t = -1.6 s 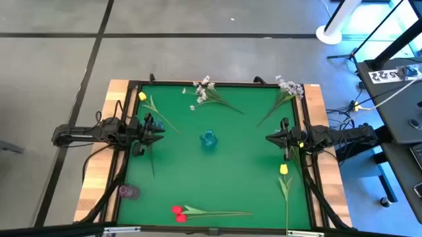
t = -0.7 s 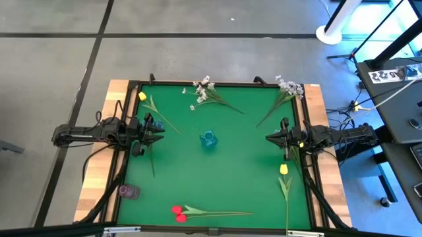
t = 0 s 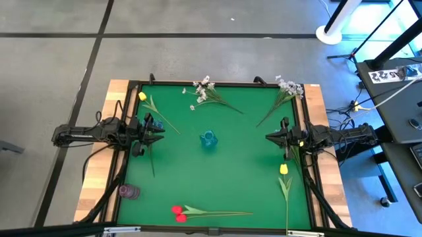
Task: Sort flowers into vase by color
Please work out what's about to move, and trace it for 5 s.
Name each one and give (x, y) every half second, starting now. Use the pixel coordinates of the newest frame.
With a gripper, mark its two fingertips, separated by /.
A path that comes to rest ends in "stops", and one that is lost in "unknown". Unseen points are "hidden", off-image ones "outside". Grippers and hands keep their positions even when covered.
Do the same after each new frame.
yellow tulip: (285, 194) (285, 194) (285, 194) (285, 194) (285, 194) (269, 171) (243, 127) (232, 104) (221, 103) (214, 108) (214, 112)
robot's right gripper: (266, 138)/(266, 137) (260, 142)/(260, 141) (262, 162)/(262, 162) (281, 181)/(290, 178) (281, 178)/(284, 177) (260, 163)/(260, 162) (236, 110)/(236, 109) (227, 94)/(227, 94) (213, 95)/(213, 95) (209, 96)/(209, 95) (210, 109)/(210, 108)

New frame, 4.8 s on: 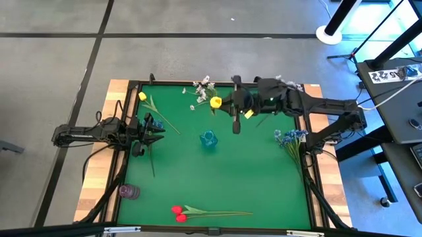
yellow tulip: (158, 111) (158, 111) (158, 111) (158, 111) (158, 111) (158, 111) (158, 111) (158, 111) (166, 97) (166, 98) (176, 106)
robot's left gripper: (165, 132)/(163, 137) (165, 132)/(163, 137) (163, 129)/(162, 134) (150, 120)/(146, 122) (167, 107)/(169, 110) (160, 105)/(165, 105) (148, 104)/(153, 101) (150, 104)/(153, 103) (163, 82)/(163, 82) (167, 84)/(167, 84) (176, 102)/(176, 102)
robot's right gripper: (210, 104)/(210, 104) (209, 111)/(209, 111) (209, 105)/(209, 105) (209, 112)/(209, 112) (209, 104)/(209, 104) (209, 115)/(210, 111) (224, 130)/(223, 112) (231, 118)/(232, 98) (234, 99)/(236, 83) (235, 131)/(233, 124) (236, 132)/(236, 128)

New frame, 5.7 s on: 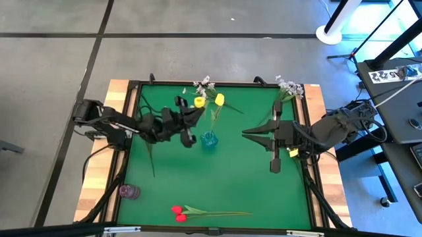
yellow tulip: (215, 115) (219, 124) (229, 146) (245, 198) stops
yellow tulip: (201, 114) (209, 115) (211, 114) (212, 123) (200, 136) (212, 140) stops
blue glass vase: (208, 140) (210, 141) (211, 144) (220, 159) (221, 161) (221, 161) (221, 162) (222, 163) (223, 163) (226, 163) (227, 161)
robot's left gripper: (204, 108)/(204, 109) (213, 111)/(213, 111) (214, 108)/(214, 108) (217, 121)/(217, 121) (209, 129)/(210, 133) (186, 140)/(188, 147) (201, 160)/(202, 169) (215, 155)/(210, 167) (221, 153)/(215, 164) (223, 155)/(217, 166) (221, 150)/(216, 161)
robot's right gripper: (242, 135)/(242, 133) (242, 134)/(242, 132) (242, 139)/(242, 137) (243, 140)/(243, 138) (238, 166)/(243, 153) (232, 190)/(240, 176) (236, 204)/(246, 192) (242, 211)/(254, 201) (239, 209)/(253, 203) (232, 202)/(245, 195) (234, 196)/(247, 188)

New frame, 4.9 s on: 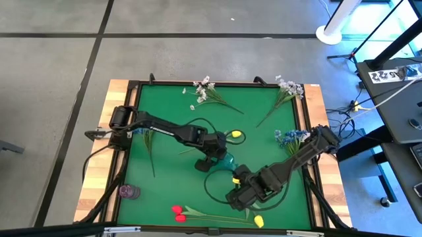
yellow tulip: (247, 200) (247, 200) (247, 200) (247, 200) (247, 200) (247, 200) (248, 200) (250, 201) (253, 207) (254, 210) (258, 202)
blue glass vase: (227, 161) (225, 159) (225, 158) (225, 158) (225, 158) (225, 158) (227, 158) (230, 159) (232, 166) (233, 170) (234, 169)
robot's left gripper: (222, 150)/(217, 162) (215, 148)/(210, 160) (197, 141)/(193, 154) (197, 144)/(197, 157) (198, 119)/(196, 133) (214, 136)/(207, 148) (223, 144)/(216, 157) (228, 151)/(222, 163) (234, 162)/(228, 173) stops
robot's right gripper: (235, 197)/(248, 189) (229, 195)/(241, 187) (243, 164)/(253, 152) (250, 145)/(258, 130) (249, 134)/(259, 120) (251, 132)/(261, 121) (253, 149)/(263, 138) (253, 159)/(264, 147) (259, 168)/(269, 156) (256, 211)/(264, 200) (247, 196)/(251, 193)

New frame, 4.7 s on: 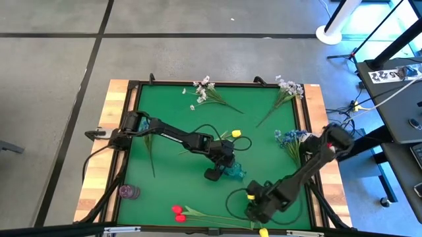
yellow tulip: (254, 210) (261, 197) (268, 184) (288, 164) (286, 141) (278, 112) (268, 76) (256, 65) (227, 67) (229, 69) (231, 70)
blue glass vase: (233, 170) (235, 169) (237, 169) (241, 165) (246, 156) (250, 134) (246, 107) (239, 92) (237, 88) (237, 92) (237, 95)
robot's left gripper: (233, 163)/(227, 174) (232, 165)/(226, 176) (238, 160)/(234, 172) (243, 158)/(241, 171) (247, 155)/(246, 167) (248, 127)/(250, 139) (243, 101)/(247, 114) (236, 88)/(242, 101) (235, 88)/(242, 101) (235, 88)/(242, 101) (237, 91)/(242, 105)
robot's right gripper: (247, 208)/(254, 200) (249, 187)/(249, 187) (248, 172)/(249, 170) (242, 165)/(249, 151) (241, 149)/(251, 136) (254, 168)/(263, 156) (242, 137)/(256, 131) (241, 100)/(258, 96) (232, 94)/(251, 86) (230, 96)/(245, 89) (230, 102)/(245, 95)

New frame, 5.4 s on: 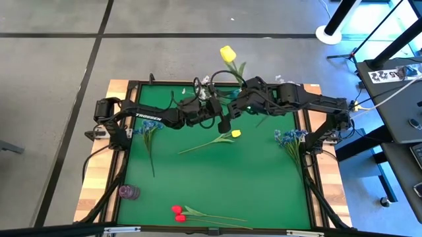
yellow tulip: (234, 70) (231, 72) (226, 101) (225, 115) (225, 129) (225, 140) (225, 140) (227, 139) (230, 140) (228, 147) (228, 147)
yellow tulip: (213, 142) (213, 142) (213, 142) (213, 142) (213, 142) (213, 142) (213, 142) (213, 142) (211, 141) (197, 135) (176, 113)
blue glass vase: (237, 96) (237, 99) (239, 123) (239, 136) (240, 148) (240, 159) stops
robot's left gripper: (237, 93)/(243, 108) (231, 101)/(234, 116) (205, 131)/(205, 144) (183, 156)/(185, 170) (179, 165)/(182, 179) (184, 170)/(187, 183) (204, 156)/(205, 167) (217, 135)/(220, 144) (221, 134)/(223, 139) (201, 138)/(201, 138) (179, 115)/(179, 115)
robot's right gripper: (230, 103)/(244, 98) (231, 109)/(244, 104) (232, 128)/(244, 120) (233, 157)/(243, 149) (235, 164)/(246, 156) (234, 164)/(247, 154) (238, 163)/(252, 152) (252, 168)/(264, 153) (257, 165)/(266, 147) (251, 164)/(260, 144) (200, 155)/(210, 134)

